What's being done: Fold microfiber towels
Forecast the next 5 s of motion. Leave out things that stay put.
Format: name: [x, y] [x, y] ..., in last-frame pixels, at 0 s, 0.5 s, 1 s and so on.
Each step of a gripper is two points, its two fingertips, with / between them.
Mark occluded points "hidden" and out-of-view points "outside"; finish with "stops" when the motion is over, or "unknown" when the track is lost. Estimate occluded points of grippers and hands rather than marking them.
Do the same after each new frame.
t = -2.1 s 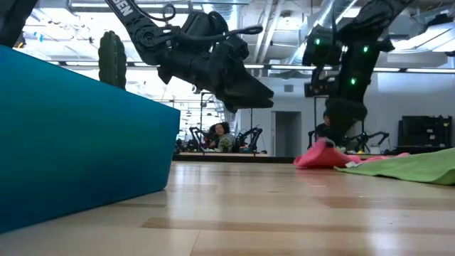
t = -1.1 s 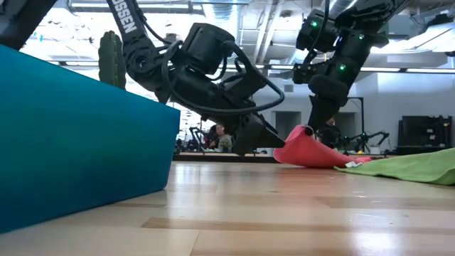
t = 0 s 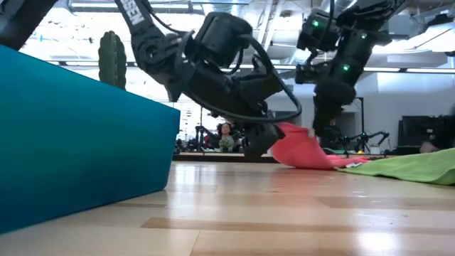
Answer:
pink microfiber towel: [304, 151] [297, 152] [277, 152] [273, 153] [272, 153] [272, 153] [272, 153] [270, 136] [260, 100] [253, 86] [249, 95]
robot's left gripper: [283, 134]/[284, 135] [262, 134]/[262, 135] [219, 126]/[219, 126] [212, 128]/[212, 128] [211, 131]/[211, 131] [211, 131]/[211, 131] [212, 131]/[212, 131] [209, 119]/[209, 119] [195, 25]/[195, 25] [187, 39]/[187, 39] [189, 53]/[189, 53]
robot's right gripper: [311, 136]/[311, 135] [346, 145]/[345, 140] [348, 145]/[342, 140] [333, 142]/[319, 134] [336, 152]/[321, 144] [332, 163]/[319, 156] [327, 161]/[321, 158] [301, 114]/[301, 114] [315, 17]/[315, 17] [306, 16]/[306, 16] [301, 42]/[301, 42]

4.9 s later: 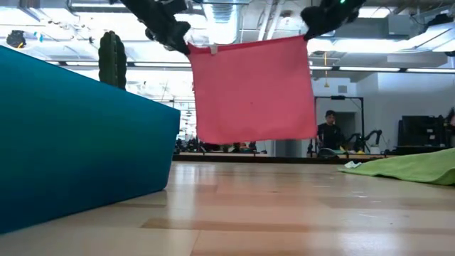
pink microfiber towel: [253, 91] [239, 114] [243, 141] [243, 141] [240, 148] [235, 151] [239, 147] [245, 152] [250, 157] [255, 160] [258, 160]
robot's left gripper: [189, 53]/[189, 53] [177, 78]/[177, 78] [155, 130]/[155, 130] [168, 121]/[168, 121] [170, 130]/[170, 130] [169, 129]/[169, 129] [173, 127]/[173, 127] [170, 143]/[170, 143] [184, 136]/[186, 137] [192, 133]/[196, 133] [207, 122]/[209, 120]
robot's right gripper: [305, 40]/[306, 40] [298, 81]/[298, 81] [313, 108]/[313, 108] [315, 112]/[315, 112] [306, 133]/[306, 133] [300, 144]/[300, 143] [305, 133]/[305, 133] [304, 149]/[304, 149] [307, 148]/[310, 147] [310, 149]/[318, 147] [299, 130]/[310, 130]

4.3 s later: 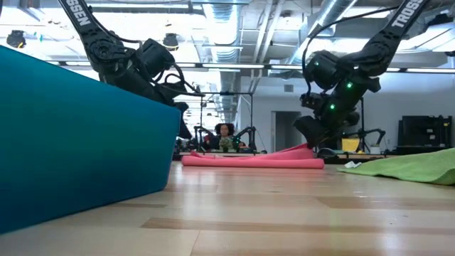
pink microfiber towel: [254, 159] [257, 160] [259, 161] [259, 161] [259, 161] [260, 161] [275, 155] [286, 152] [286, 153] [282, 149] [264, 131]
robot's left gripper: [186, 136]/[190, 137] [203, 126]/[206, 124] [208, 126]/[208, 126] [203, 154]/[203, 156] [201, 158]/[202, 160] [199, 160]/[199, 160] [195, 138]/[195, 138] [204, 148]/[202, 153] [202, 162]/[199, 171] [197, 171]/[197, 172] [190, 119]/[190, 119]
robot's right gripper: [309, 148]/[314, 146] [308, 141]/[319, 138] [303, 143]/[305, 141] [321, 161]/[321, 157] [322, 164]/[323, 160] [324, 161]/[324, 161] [326, 131]/[326, 131] [327, 128]/[327, 128] [327, 128]/[327, 128] [326, 128]/[326, 127] [317, 97]/[317, 97]

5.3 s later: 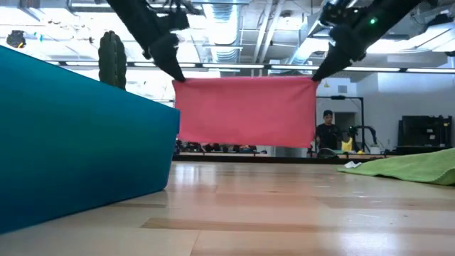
pink microfiber towel: [245, 111] [247, 122] [243, 137] [243, 148] [246, 158] [248, 166] [254, 167] [256, 167] [259, 167] [264, 168] [270, 168]
robot's left gripper: [184, 82]/[184, 82] [178, 102]/[178, 102] [182, 112]/[182, 112] [151, 150]/[151, 150] [153, 147]/[150, 153] [169, 127]/[166, 131] [236, 119]/[236, 119] [249, 158]/[249, 159] [236, 173]/[236, 173] [236, 173]/[236, 173] [241, 154]/[241, 154]
robot's right gripper: [314, 80]/[314, 80] [310, 85]/[310, 84] [303, 100]/[303, 100] [304, 127]/[304, 126] [315, 134]/[315, 134] [324, 170]/[324, 170] [337, 157]/[334, 155] [327, 150]/[327, 146] [330, 169]/[330, 166] [326, 150]/[326, 148] [356, 176]/[354, 174]

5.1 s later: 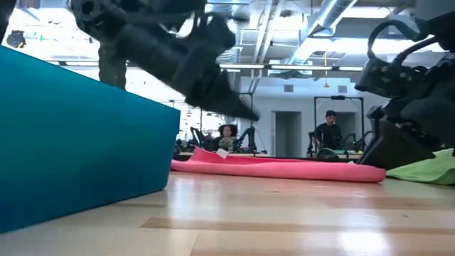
pink microfiber towel: [272, 169] [272, 169] [272, 169] [274, 169] [275, 169] [277, 169] [280, 169] [284, 170] [280, 169] [279, 169] [284, 169]
robot's left gripper: [255, 123]/[255, 123] [304, 169]/[304, 169] [303, 184]/[304, 184] [304, 159]/[304, 159] [316, 136]/[316, 136] [279, 173]/[280, 173] [278, 171]/[278, 171] [269, 159]/[269, 159] [259, 172]/[260, 173] [246, 158]/[246, 159] [244, 160]/[244, 160]
robot's right gripper: [355, 175]/[353, 173] [350, 172]/[349, 170] [357, 149]/[356, 147] [343, 151]/[344, 150] [355, 184]/[355, 182] [349, 127]/[349, 126] [339, 183]/[339, 181] [339, 136]/[340, 134] [329, 167]/[332, 165] [330, 146]/[333, 144] [385, 156]/[380, 156]

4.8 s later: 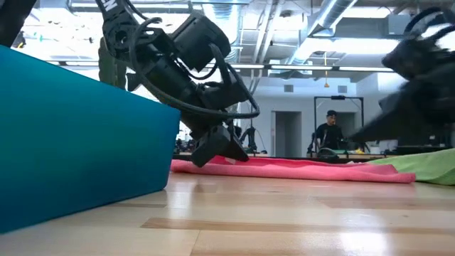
pink microfiber towel: [284, 169] [284, 169] [284, 169] [287, 162] [282, 158] [261, 164] [247, 163] [241, 162] [239, 160] [236, 159] [235, 158]
robot's left gripper: [246, 159]/[246, 159] [251, 108]/[251, 108] [239, 114]/[239, 114] [234, 119]/[234, 119] [230, 122]/[230, 122] [228, 123]/[228, 123] [224, 127]/[224, 127] [224, 126]/[224, 126] [196, 141]/[196, 141] [187, 167]/[186, 168] [192, 166]/[191, 167]
robot's right gripper: [348, 138]/[347, 138] [387, 161]/[379, 159] [405, 191]/[397, 186] [372, 142]/[371, 141] [295, 117]/[295, 117] [247, 139]/[247, 138] [230, 137]/[229, 136] [218, 132]/[217, 131] [215, 130]/[215, 129] [214, 130]/[214, 129] [208, 121]/[208, 120]

